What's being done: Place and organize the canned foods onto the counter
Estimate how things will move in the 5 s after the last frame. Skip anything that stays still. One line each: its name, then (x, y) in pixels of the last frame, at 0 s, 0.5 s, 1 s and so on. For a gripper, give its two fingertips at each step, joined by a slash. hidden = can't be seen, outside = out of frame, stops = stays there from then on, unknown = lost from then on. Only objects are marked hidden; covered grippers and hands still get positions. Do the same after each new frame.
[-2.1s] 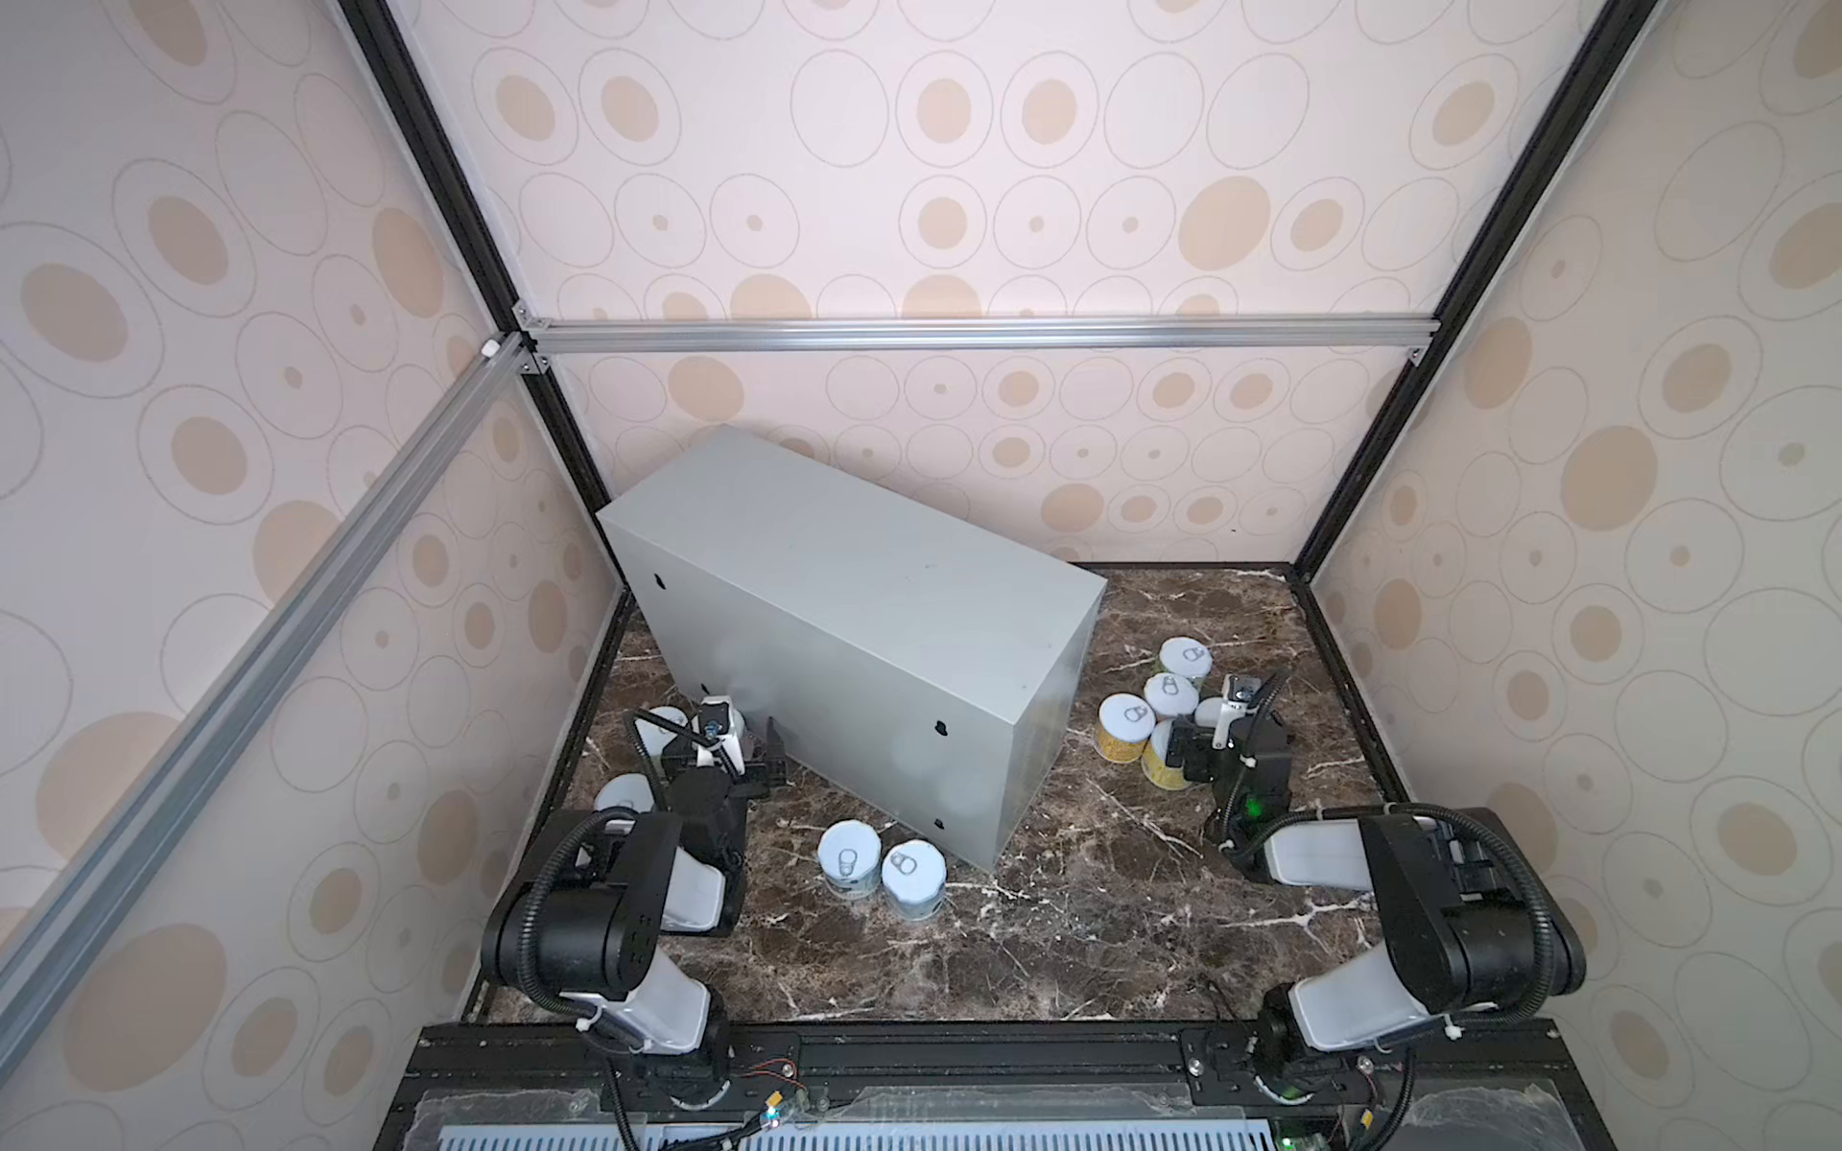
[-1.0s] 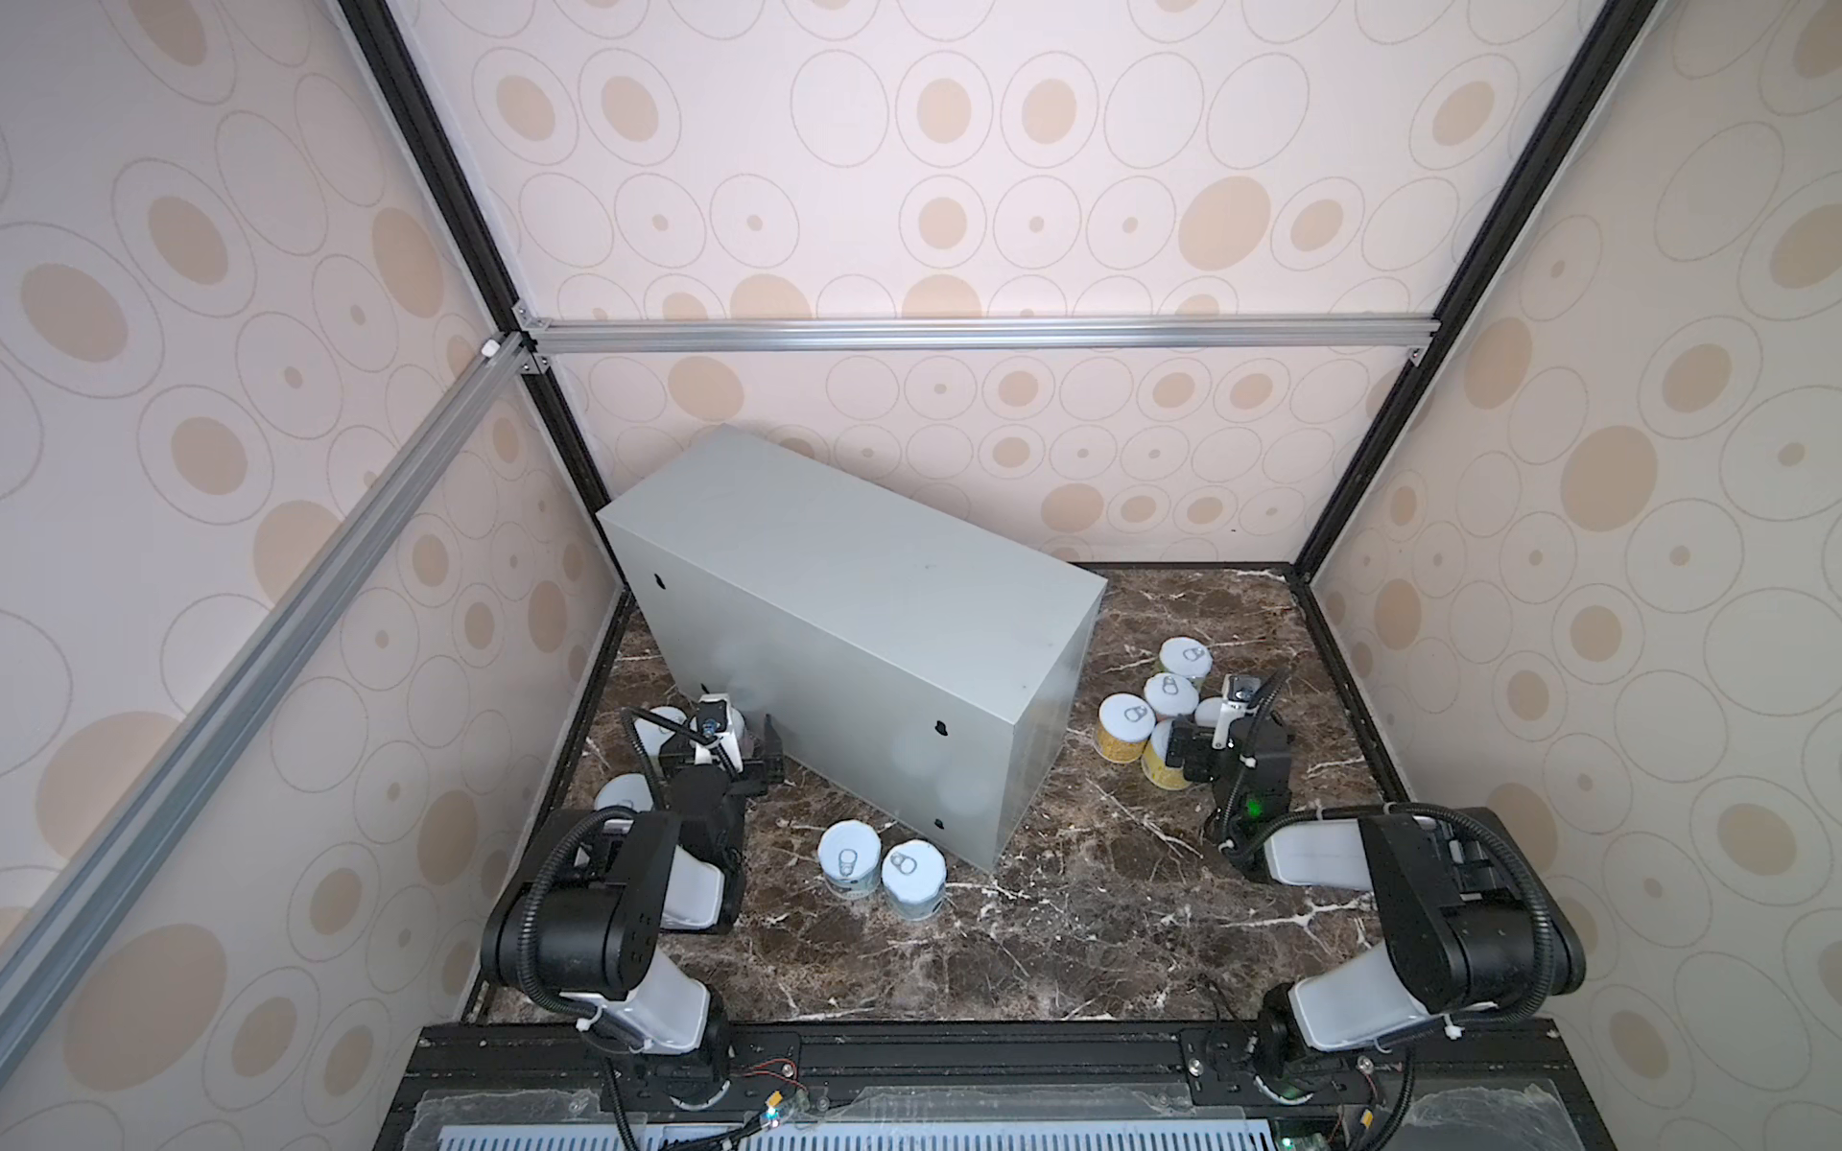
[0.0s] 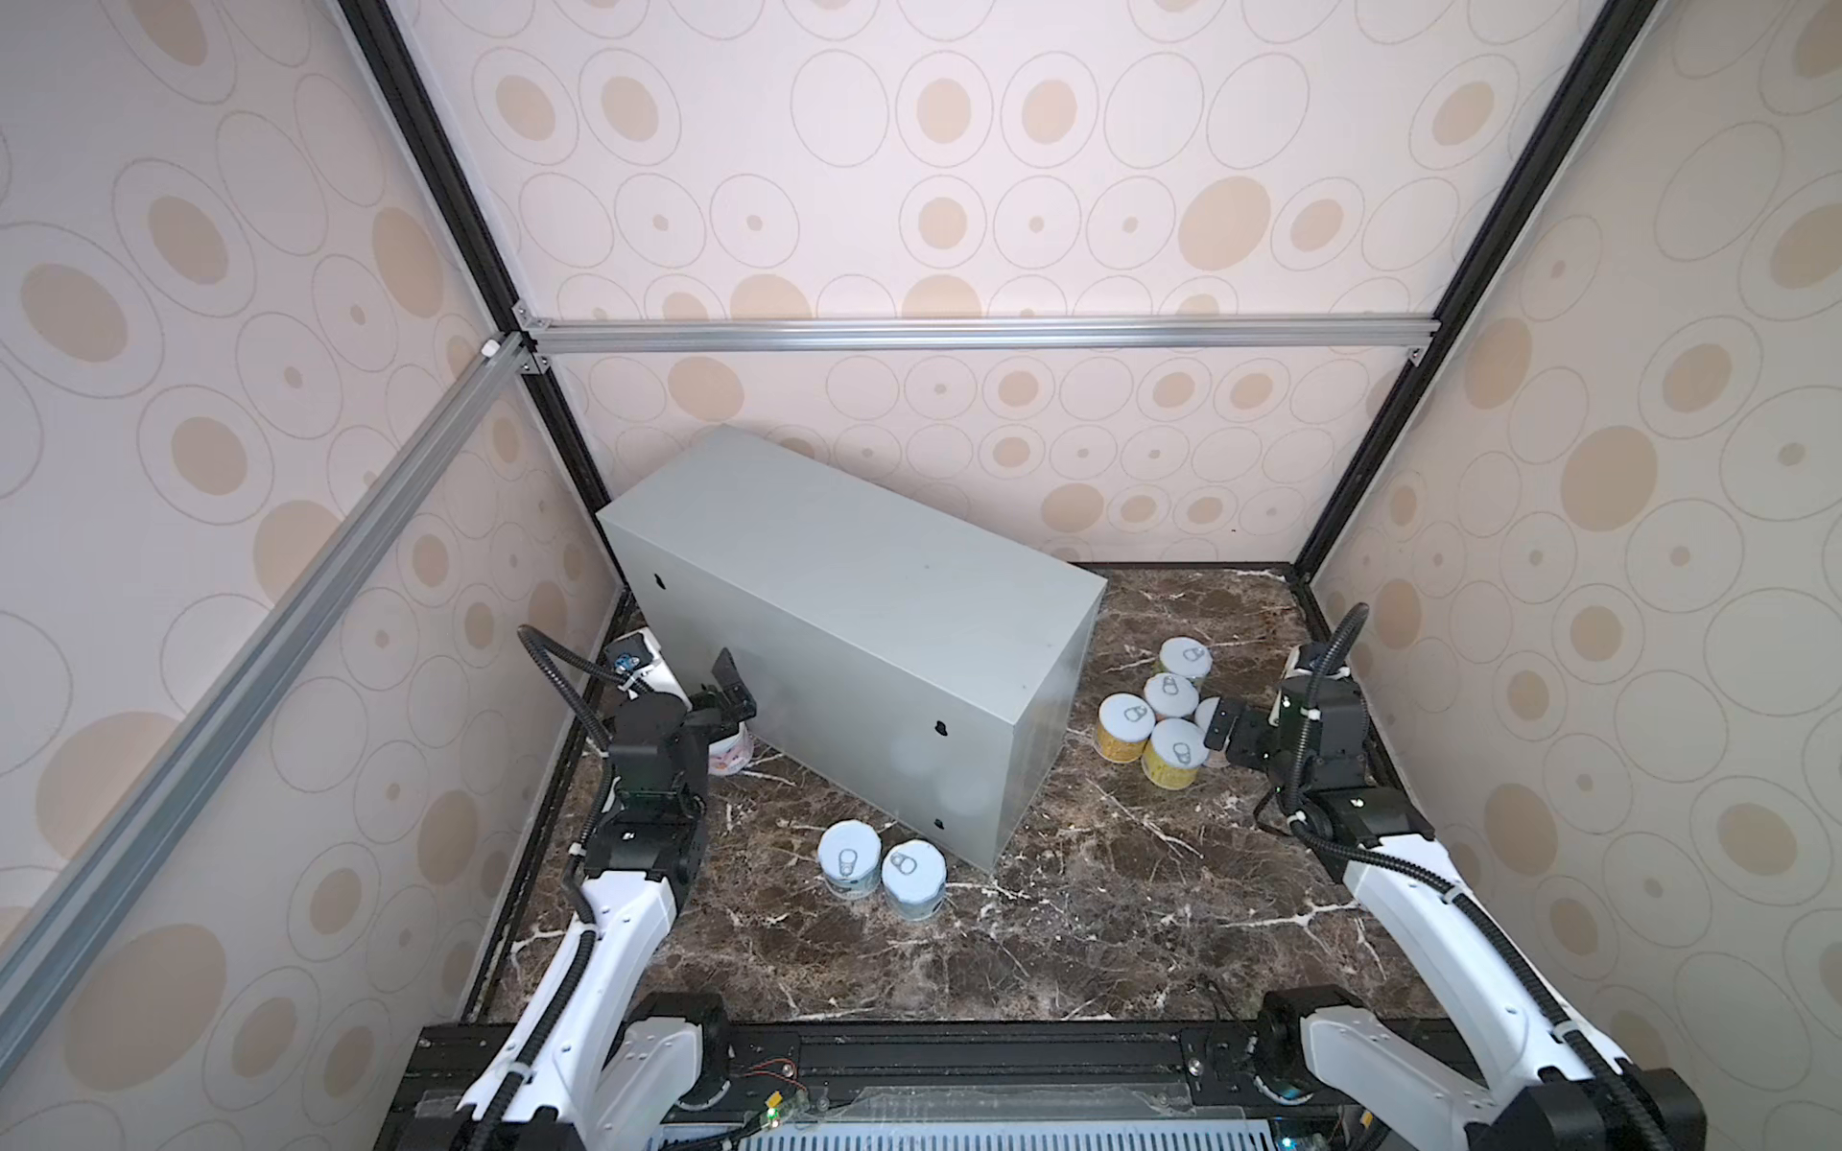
yellow-label can: (1171, 754) (1171, 754) (1171, 754) (1170, 754) (1168, 755) (1166, 756) (1177, 750) (1206, 735) (1232, 736) (1227, 695) (1124, 630)
left gripper: (671, 653)/(725, 650) (748, 722)/(789, 722) (755, 730)/(795, 731) (757, 727)/(798, 730) (758, 722)/(799, 723) (759, 716)/(800, 716) (750, 713)/(794, 713) (733, 712)/(783, 712) (724, 712)/(785, 708) (713, 683)/(783, 672) (732, 673)/(798, 665)
right gripper: (1200, 731)/(1217, 699) (1180, 768)/(1200, 734) (1152, 773)/(1172, 741) (1141, 765)/(1164, 734) (1140, 761)/(1167, 729) (1138, 756)/(1170, 724) (1148, 745)/(1182, 714) (1179, 725)/(1212, 696) (1212, 726)/(1251, 702) (1205, 683)/(1251, 660) (1096, 628)/(1138, 595)

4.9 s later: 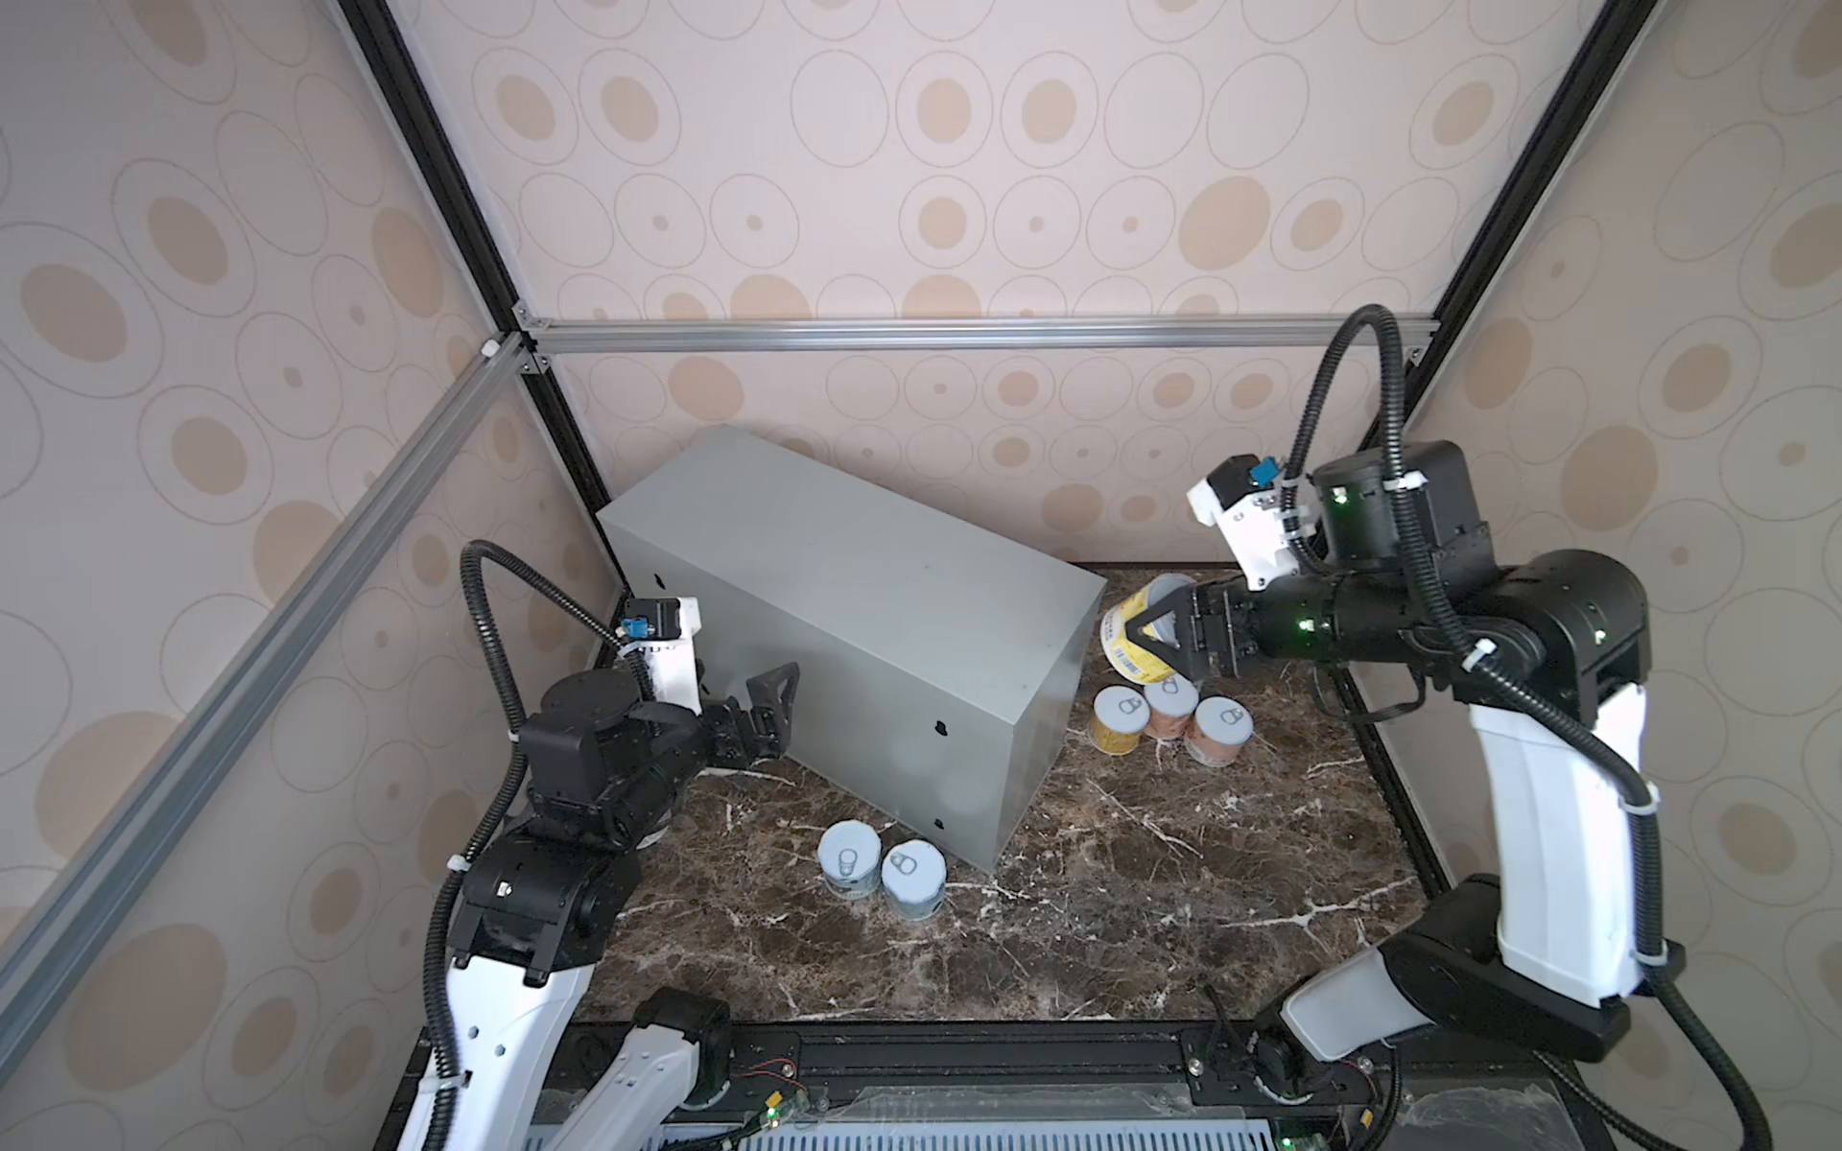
yellow-label can: (1151, 630) (1045, 624) (981, 610) (973, 610) (973, 610) (973, 610) (973, 610) (973, 609) (972, 598) (956, 568) (851, 495)
left gripper: (731, 673)/(797, 665) (736, 674)/(802, 666) (740, 676)/(806, 670) (743, 673)/(806, 668) (754, 639)/(840, 656) (828, 624)/(911, 661) (896, 611)/(975, 660) (937, 598)/(1010, 636) (938, 578)/(1016, 605) (922, 550)/(999, 568) (817, 481)/(895, 485)
right gripper: (1123, 627)/(1166, 596) (1016, 624)/(1056, 588) (953, 610)/(990, 575) (921, 613)/(973, 570) (924, 607)/(976, 567) (1002, 631)/(1054, 602) (1076, 656)/(1126, 637) (1125, 682)/(1166, 667) (1133, 696)/(1174, 678) (1113, 706)/(1156, 689) (1090, 712)/(1133, 695)

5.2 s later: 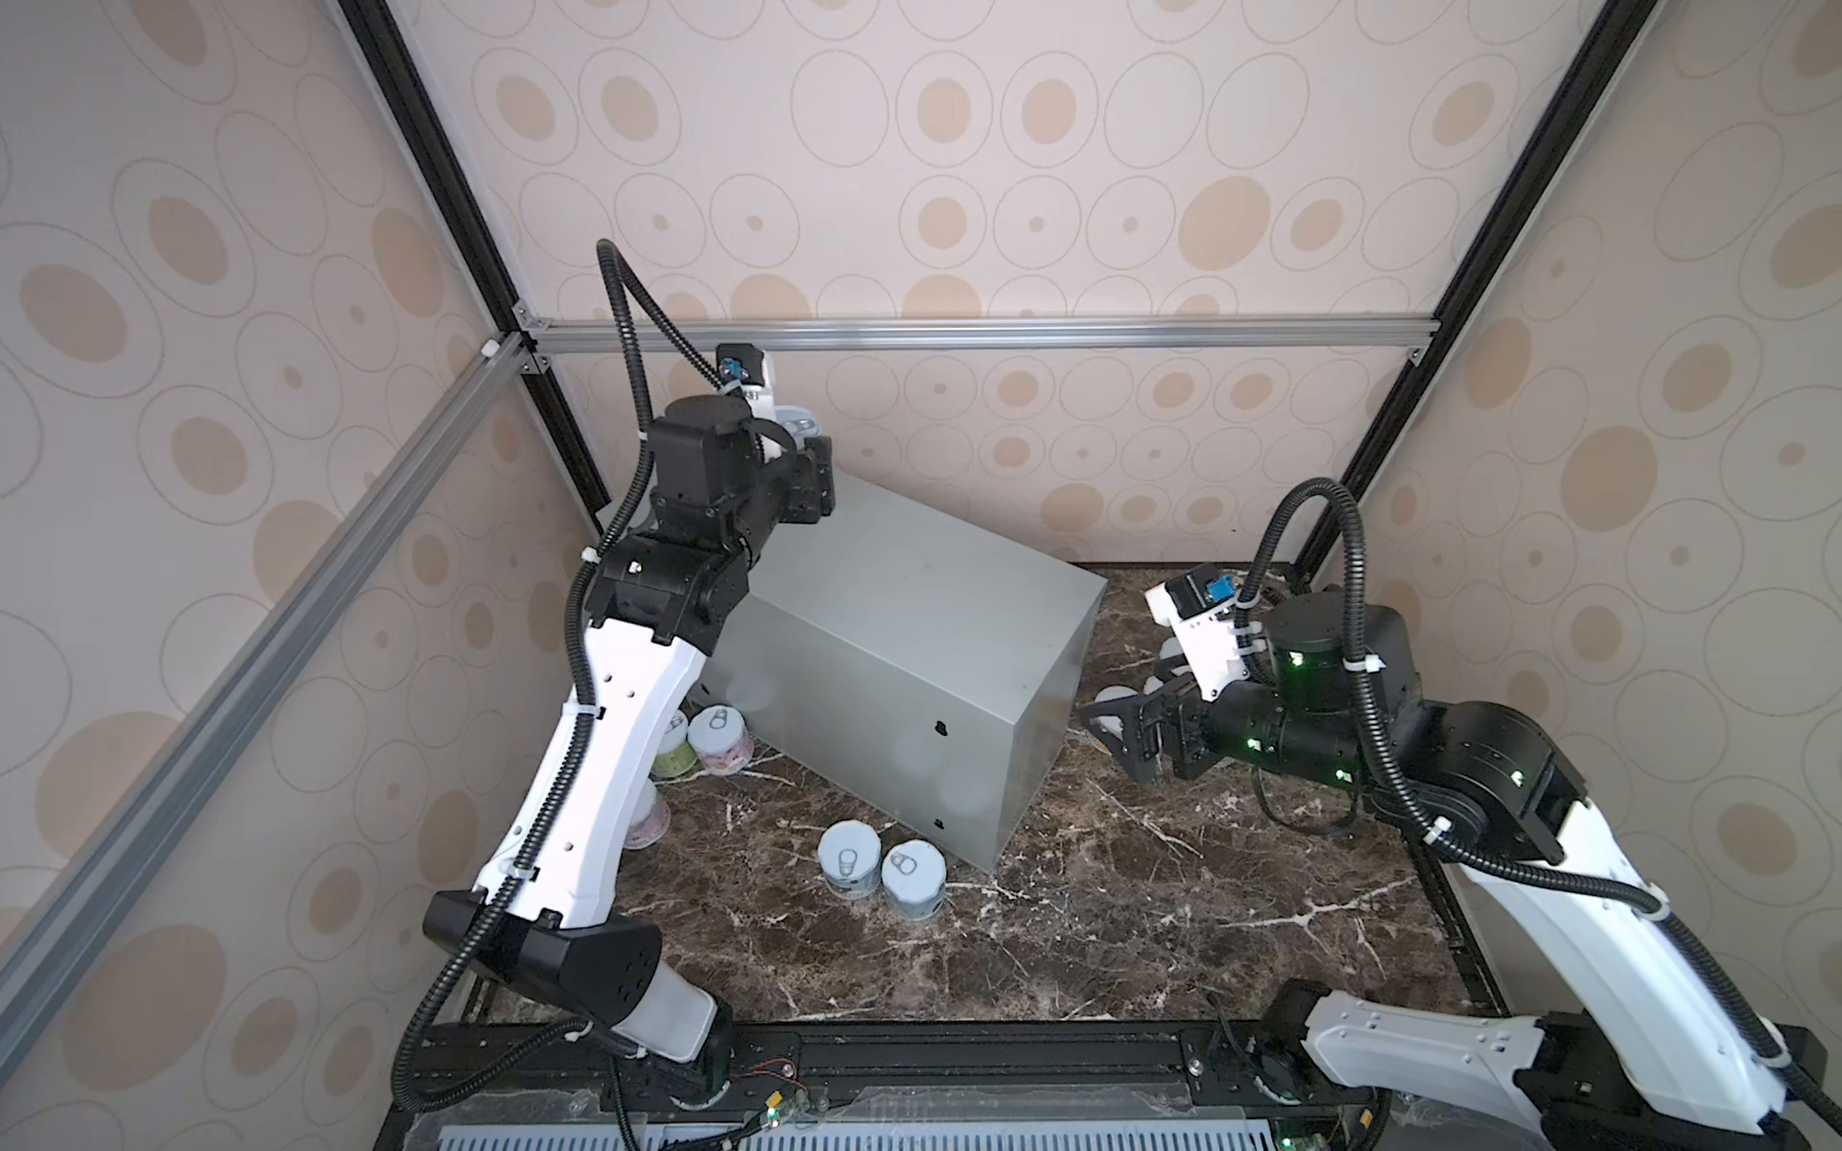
yellow-label can: (786, 455) (696, 483) (685, 495) stops
left gripper: (751, 443)/(829, 440) (665, 472)/(740, 466) (653, 481)/(731, 472) (648, 483)/(728, 475) (639, 475)/(728, 466) (616, 458)/(694, 443) (663, 581)/(731, 573) (711, 705)/(768, 702) (720, 715)/(775, 715) (729, 726)/(782, 728) (735, 728)/(787, 731)
right gripper: (1079, 714)/(1123, 696) (1062, 714)/(1108, 696) (1045, 714)/(1091, 693) (1048, 711)/(1094, 693) (1076, 682)/(1123, 668) (1171, 673)/(1215, 665) (1164, 722)/(1196, 702) (1157, 771)/(1177, 740) (1129, 746)/(1154, 712) (1102, 721)/(1130, 685) (1090, 713)/(1129, 693)

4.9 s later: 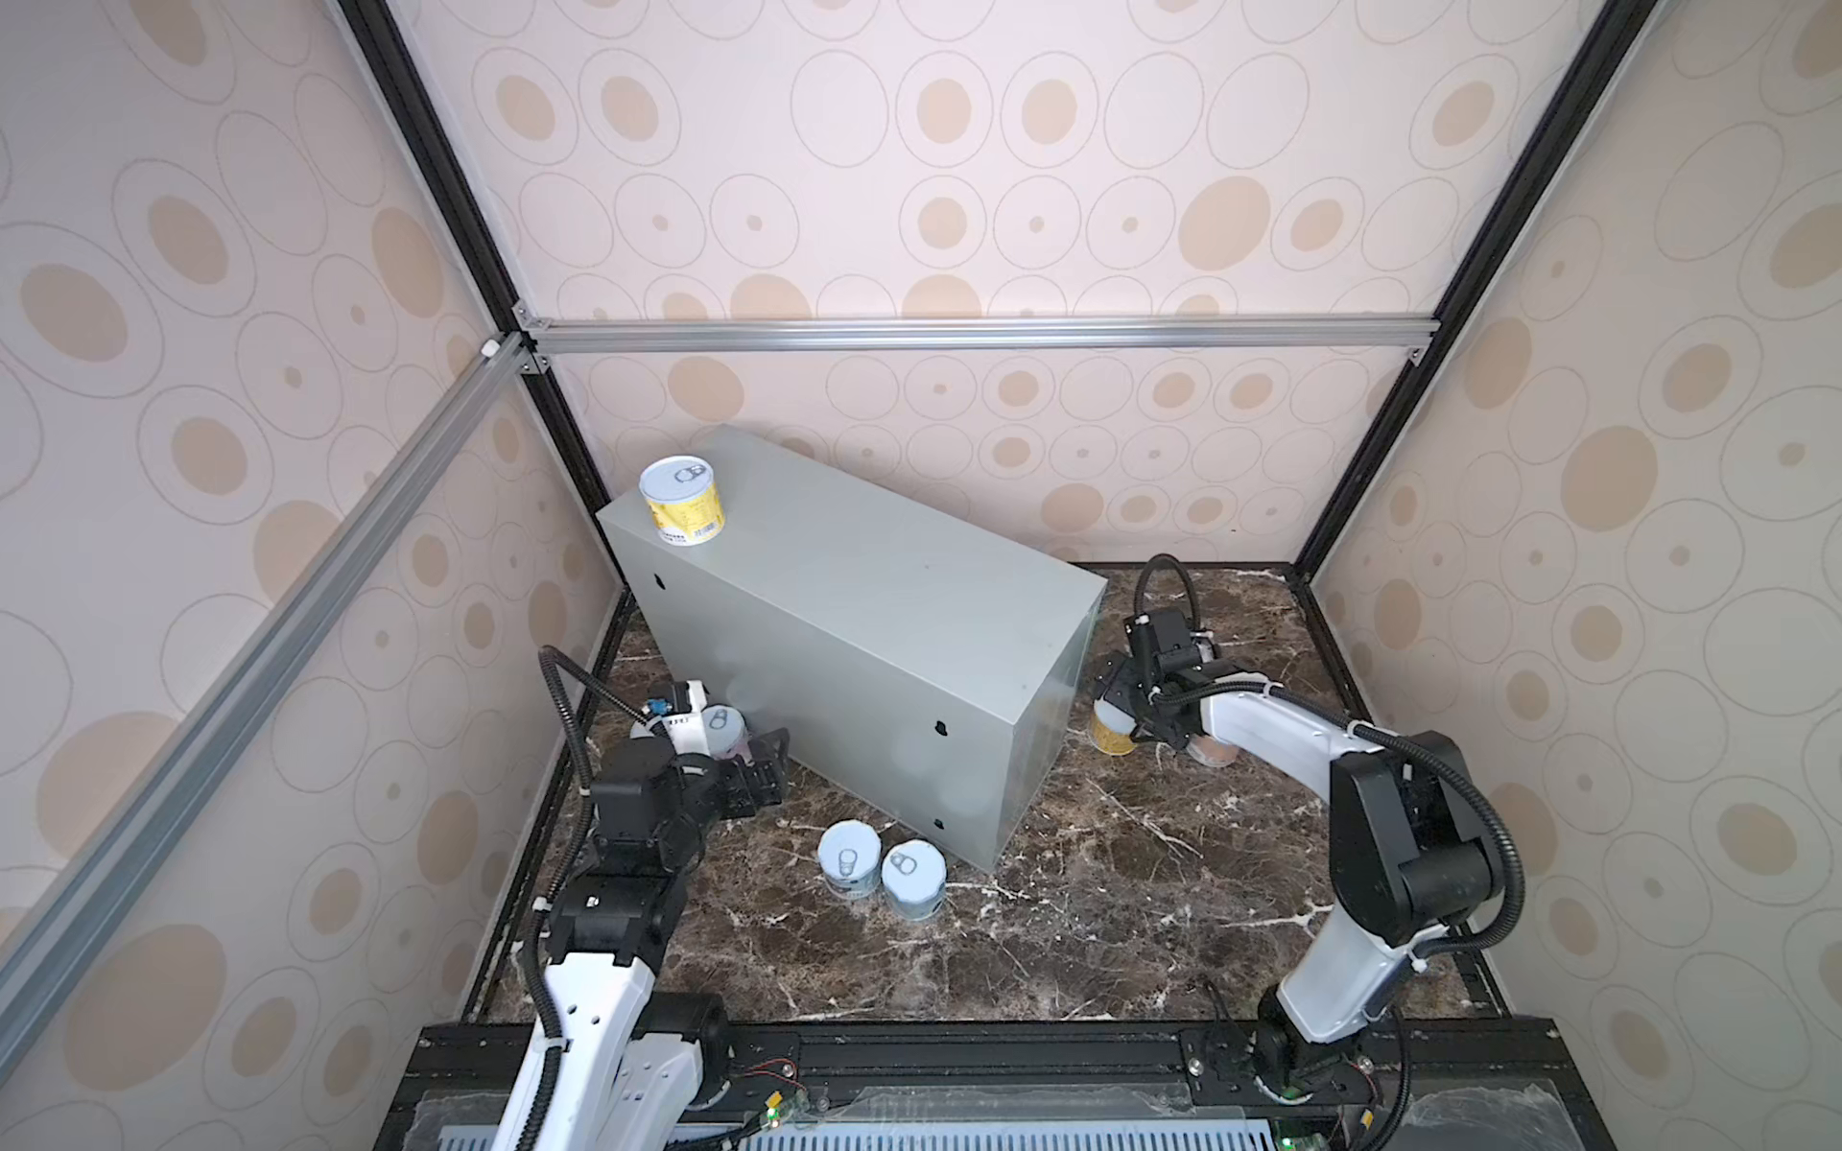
orange-label can: (1117, 722) (1117, 726) (1134, 749) (1147, 777) (1152, 790) (1157, 803) (1163, 813) (1171, 817) (1183, 791) (1200, 751) (1189, 696)
left gripper: (734, 728)/(786, 731) (737, 728)/(792, 731) (737, 728)/(792, 731) (740, 728)/(792, 731) (743, 728)/(794, 731) (746, 728)/(796, 731) (748, 726)/(797, 729) (748, 722)/(797, 725) (745, 716)/(797, 716) (725, 688)/(786, 679) (691, 654)/(779, 646)
right gripper: (1091, 714)/(1128, 688) (1091, 715)/(1135, 712) (1108, 737)/(1154, 734) (1120, 766)/(1166, 762) (1123, 781)/(1169, 773) (1126, 796)/(1172, 785) (1132, 808)/(1177, 792) (1140, 814)/(1183, 794) (1151, 786)/(1189, 763) (1171, 734)/(1212, 714) (1154, 684)/(1200, 660)

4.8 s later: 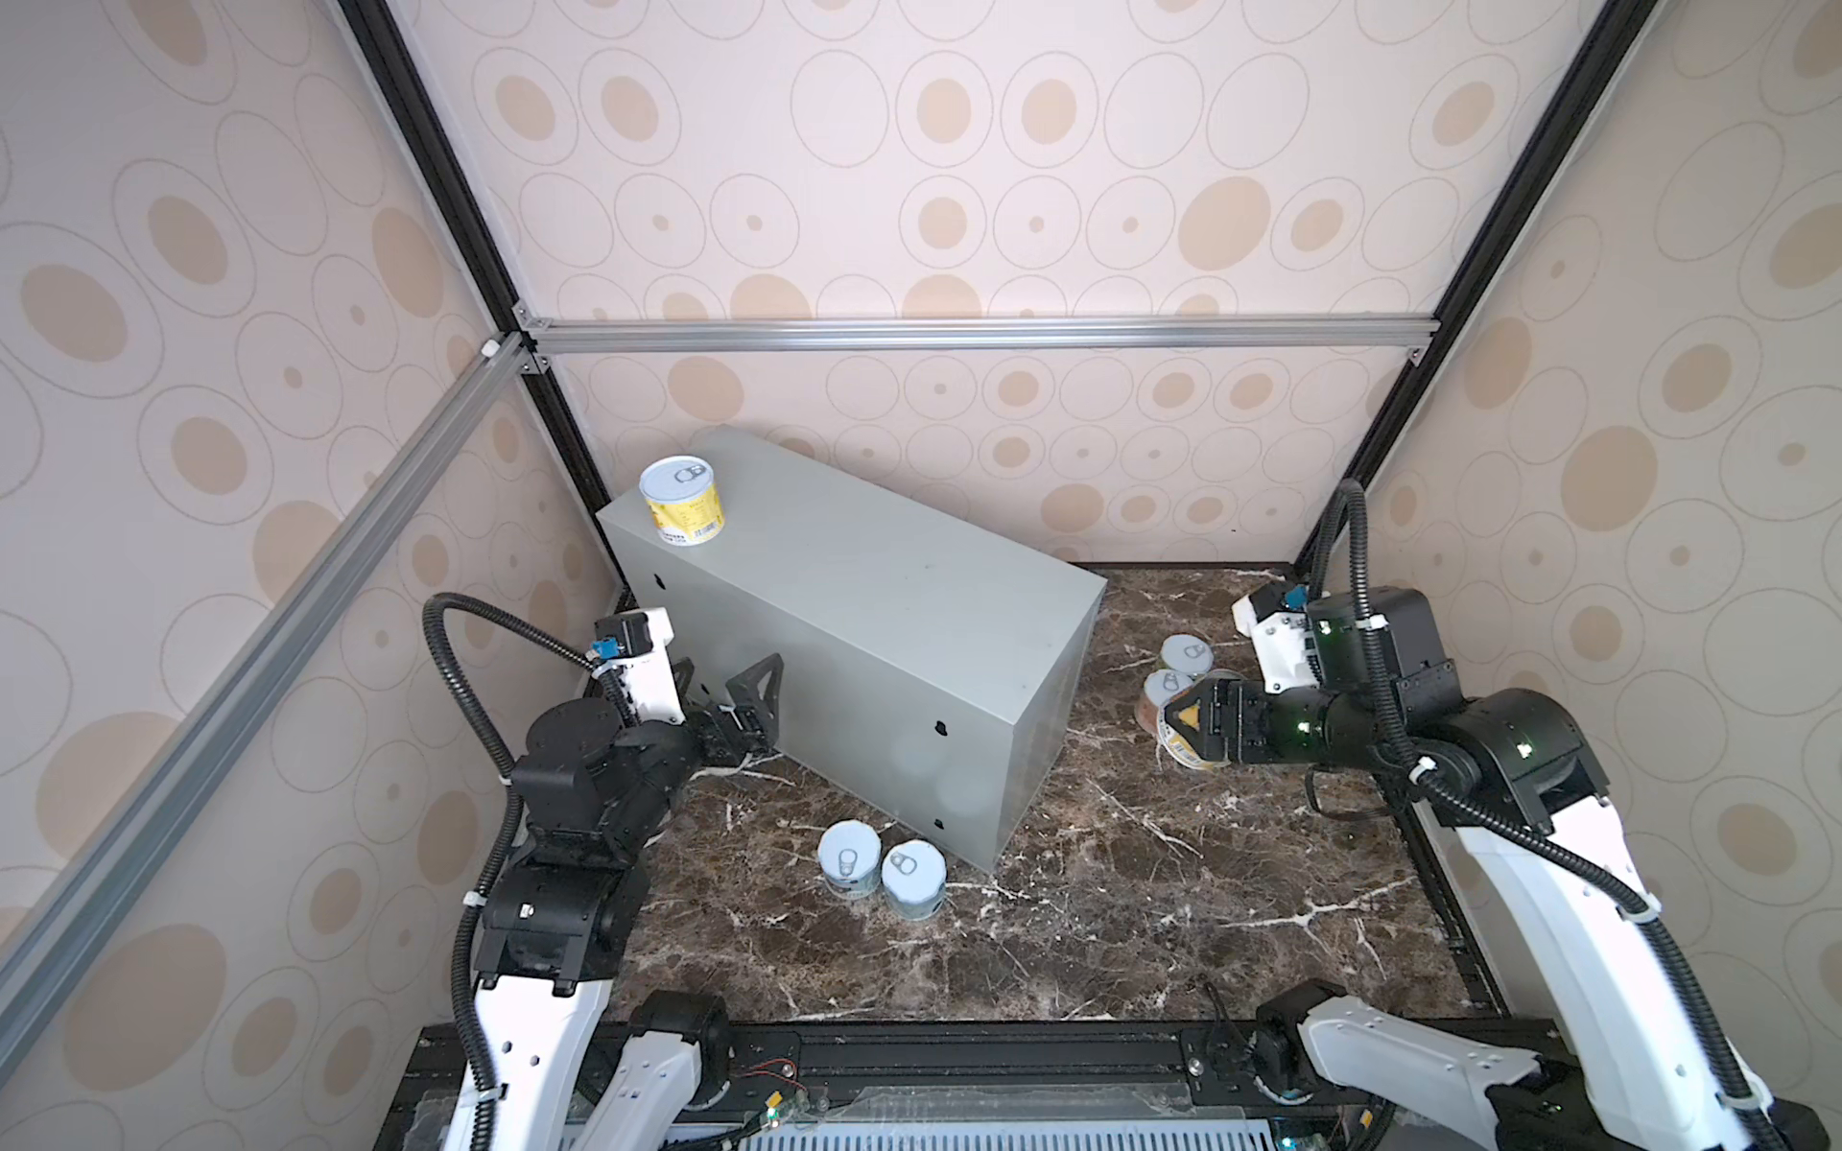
orange-label can: (1197, 722) (1177, 656) (1108, 593) (1058, 602) (1008, 610) (978, 616) (978, 616) (978, 616) (978, 616) (978, 616) (965, 602)
left gripper: (694, 662)/(780, 653) (688, 642)/(777, 636) (711, 673)/(786, 665) (719, 689)/(787, 685) (726, 704)/(788, 705) (734, 711)/(794, 714) (763, 660)/(836, 685) (826, 619)/(910, 668) (927, 624)/(1007, 670) (944, 608)/(1024, 634) (931, 588)/(1009, 602)
right gripper: (1163, 711)/(1209, 688) (1140, 645)/(1186, 619) (1068, 596)/(1114, 564) (1014, 607)/(1064, 571) (959, 618)/(1014, 577) (921, 627)/(981, 578) (941, 613)/(999, 571) (1010, 610)/(1065, 581) (1114, 676)/(1160, 659) (1174, 717)/(1217, 702) (1193, 730)/(1236, 715)

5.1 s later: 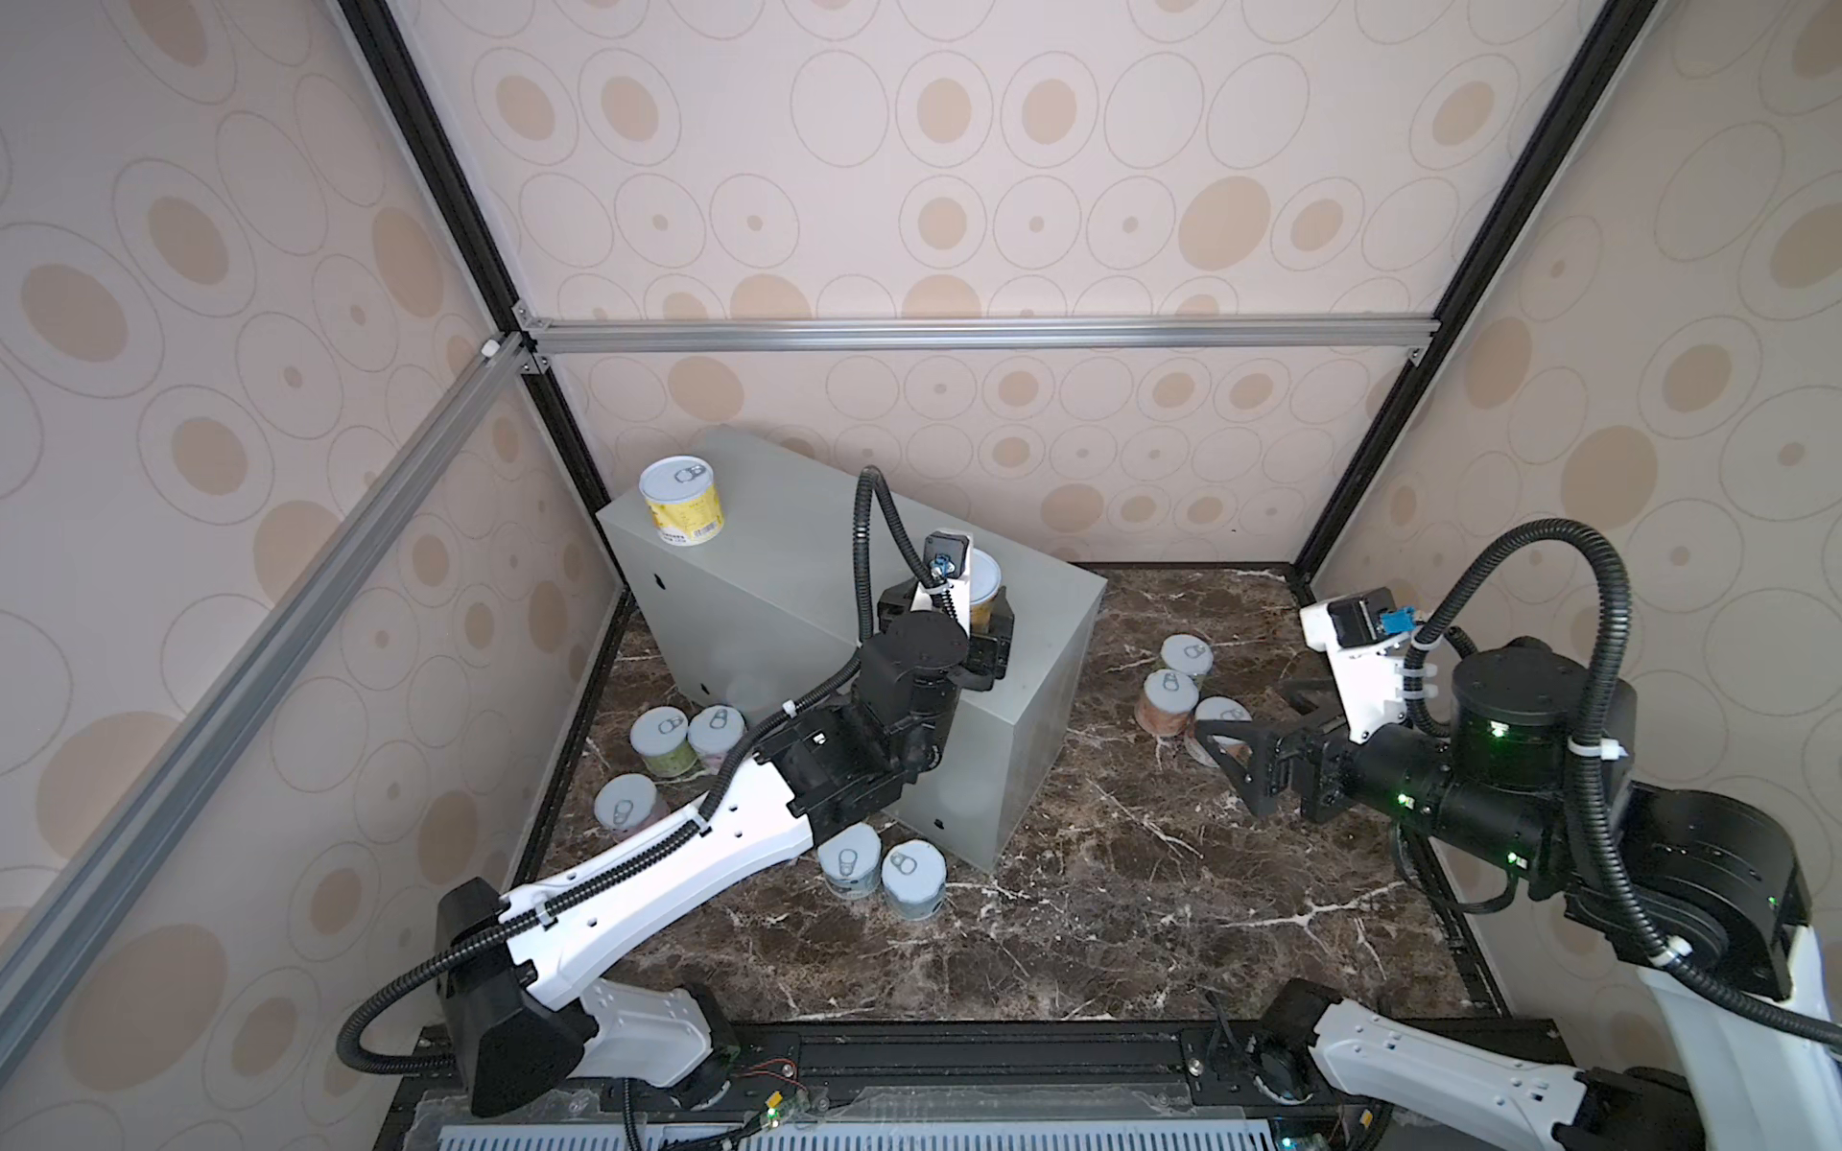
orange-label can: (961, 599) (884, 558) (817, 512) (792, 481) (780, 469) stops
left gripper: (927, 584)/(1004, 596) (852, 547)/(927, 552) (783, 504)/(861, 504) (754, 478)/(835, 472) (743, 472)/(826, 463) (740, 473)/(836, 463) (737, 475)/(846, 463) (802, 437)/(898, 431) (868, 400)/(949, 399) (899, 431)/(975, 441) (846, 440)/(927, 443)
right gripper: (1194, 731)/(1238, 716) (1171, 740)/(1215, 725) (1114, 731)/(1157, 711) (1074, 711)/(1120, 688) (1074, 708)/(1120, 685) (1072, 708)/(1118, 683) (1071, 708)/(1117, 682) (1078, 712)/(1124, 686) stops

